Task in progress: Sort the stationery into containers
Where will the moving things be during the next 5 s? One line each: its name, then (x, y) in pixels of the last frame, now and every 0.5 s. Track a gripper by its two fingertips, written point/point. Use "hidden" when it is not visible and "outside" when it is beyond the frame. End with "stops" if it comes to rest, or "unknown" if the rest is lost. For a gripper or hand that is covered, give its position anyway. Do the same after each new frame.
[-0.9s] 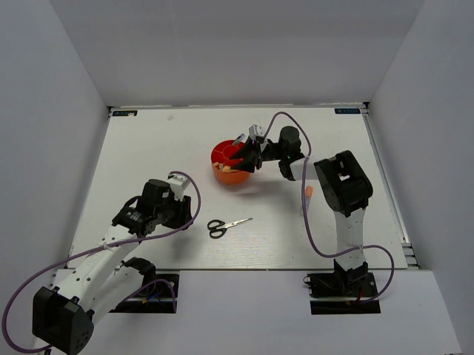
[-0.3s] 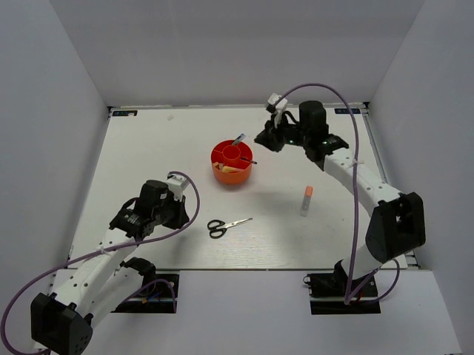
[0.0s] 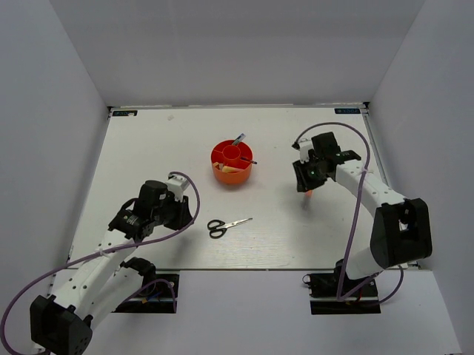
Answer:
orange-capped highlighter: (307, 201) (307, 201) (306, 201) (288, 184) (263, 164) (243, 158) (234, 159) (232, 164) stops
robot's left gripper: (189, 219)/(193, 220) (187, 217)/(198, 220) (187, 217)/(198, 221) (187, 217)/(198, 221) (187, 217)/(198, 221) (186, 218)/(197, 222) (185, 218)/(197, 222) (185, 219)/(197, 222) (192, 221)/(192, 221) (199, 219)/(208, 221) (201, 226)/(207, 226)
robot's right gripper: (298, 190)/(303, 188) (304, 198)/(320, 196) (304, 196)/(314, 196) (298, 194)/(302, 195) (259, 161)/(260, 158) (232, 154)/(232, 150) (230, 159)/(230, 156) (233, 168)/(231, 161) (250, 158)/(250, 157) (281, 206)/(282, 205) (284, 198)/(285, 198)

